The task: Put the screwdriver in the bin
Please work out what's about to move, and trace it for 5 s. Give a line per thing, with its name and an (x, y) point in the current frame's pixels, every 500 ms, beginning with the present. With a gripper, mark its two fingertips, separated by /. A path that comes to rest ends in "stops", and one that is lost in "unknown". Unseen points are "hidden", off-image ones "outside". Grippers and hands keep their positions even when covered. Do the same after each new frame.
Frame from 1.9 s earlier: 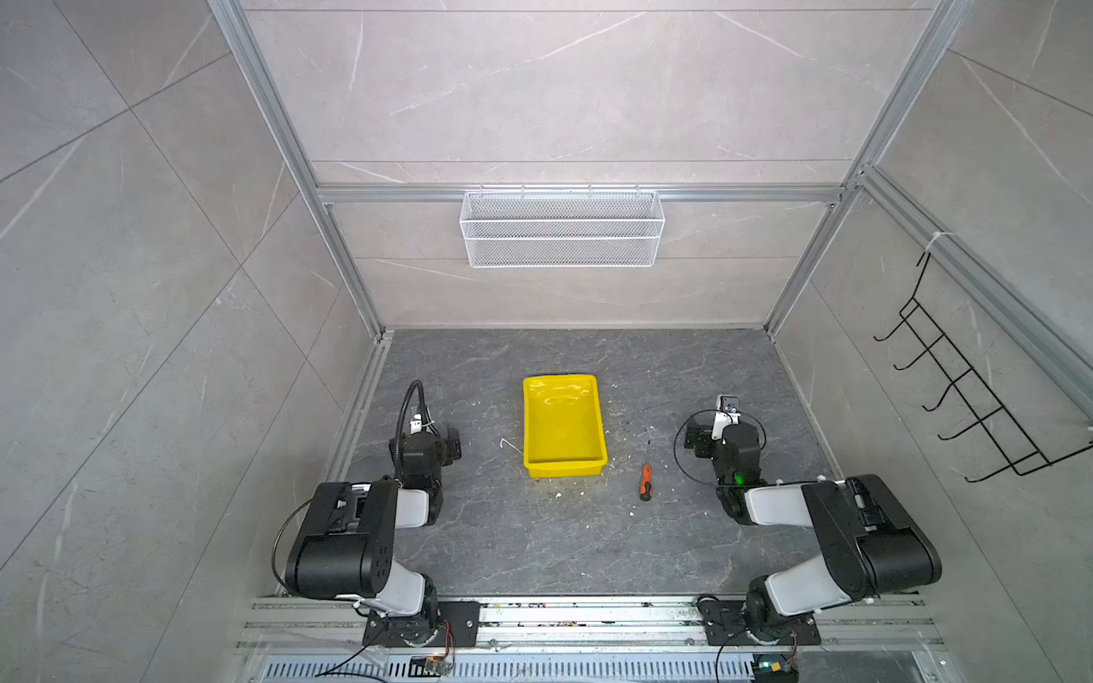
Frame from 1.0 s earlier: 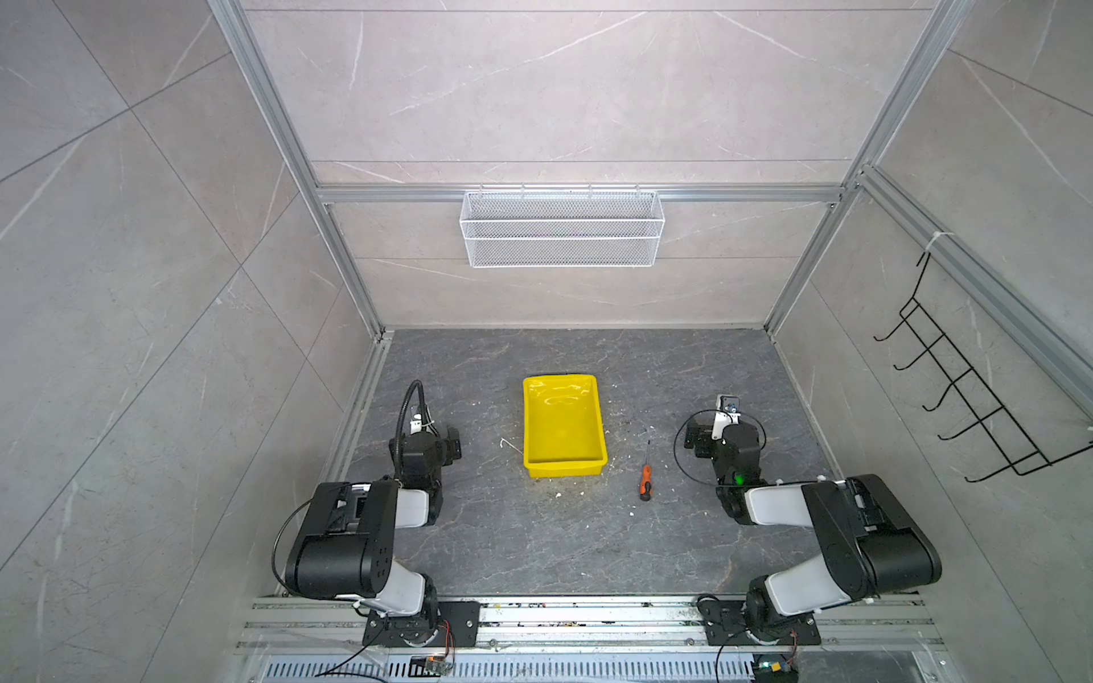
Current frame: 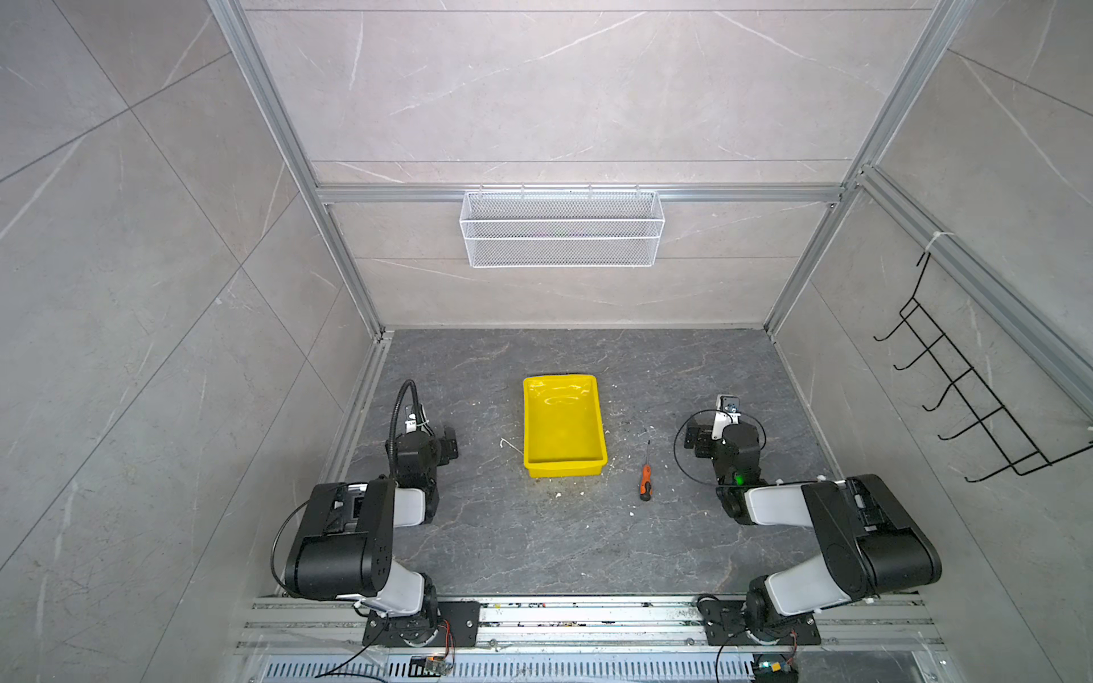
left gripper: (394, 435)/(451, 430) (394, 435)/(451, 430) (403, 405)/(459, 403) (427, 427)/(475, 446) (420, 430)/(461, 444) (444, 443)/(476, 455) (465, 439)/(490, 454) (474, 430)/(496, 447) stops
right gripper: (690, 422)/(745, 425) (690, 422)/(745, 425) (705, 413)/(763, 418) (738, 420)/(787, 417) (733, 452)/(779, 437) (708, 464)/(749, 452) (679, 476)/(711, 461) (655, 482)/(680, 469) (638, 482)/(662, 478) (634, 483)/(656, 481) (637, 488)/(651, 486)

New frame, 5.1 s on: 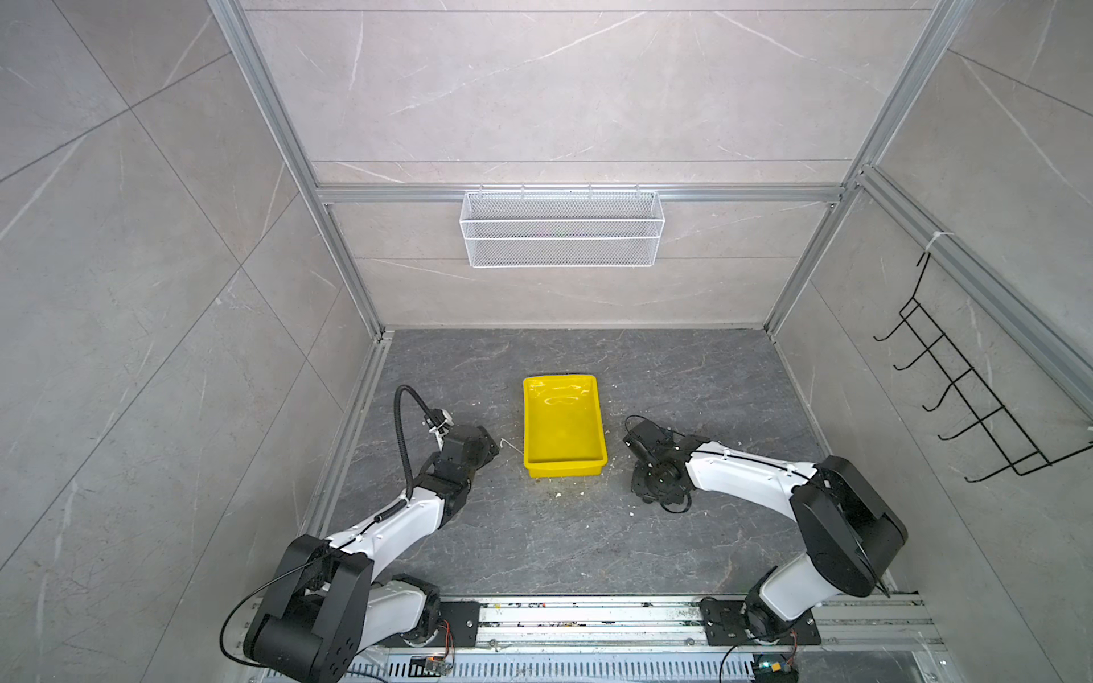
left gripper: (475, 430)/(495, 449) (475, 430)/(495, 449) (476, 430)/(497, 449) (480, 430)/(500, 449) (483, 429)/(502, 449) (482, 429)/(500, 449) (484, 422)/(503, 443) (485, 427)/(506, 447) (490, 422)/(512, 442) (475, 415)/(502, 432) (422, 439)/(482, 445)
right gripper: (637, 488)/(651, 487) (643, 468)/(655, 465) (588, 439)/(600, 435) (546, 430)/(558, 428) (536, 434)/(552, 432) (540, 439)/(567, 437) (617, 422)/(654, 418) (676, 422)/(717, 415) (681, 425)/(736, 423) (688, 423)/(745, 425) (688, 423)/(745, 425)

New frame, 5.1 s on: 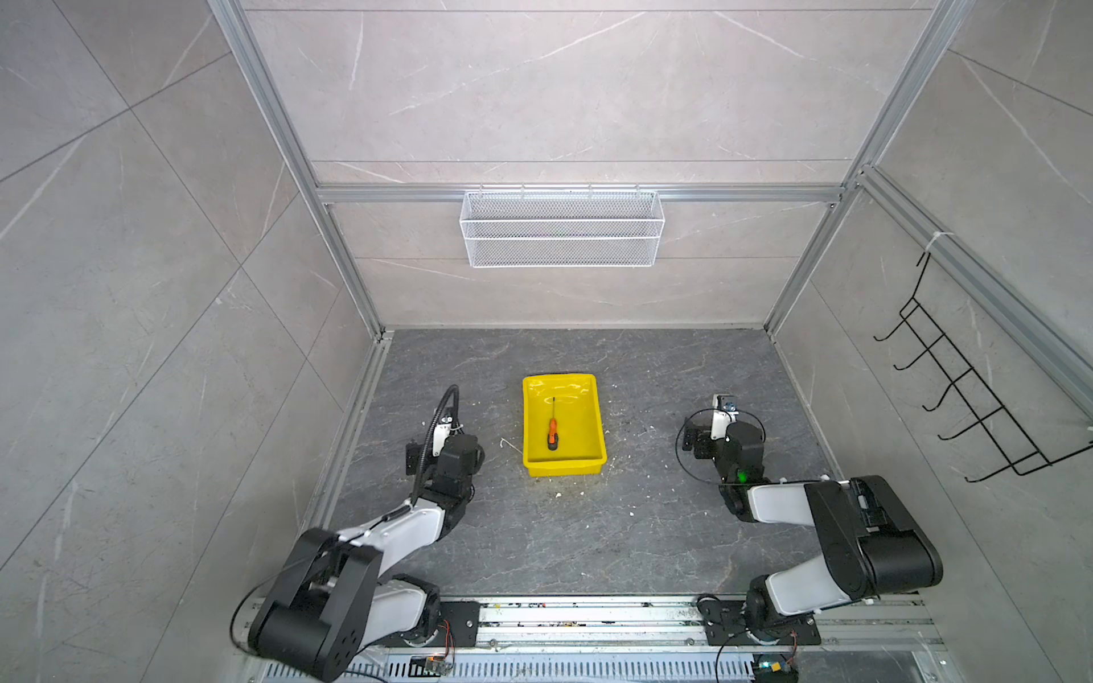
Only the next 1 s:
left gripper: (412, 444)/(478, 447) (396, 435)/(456, 434) (398, 435)/(454, 430)

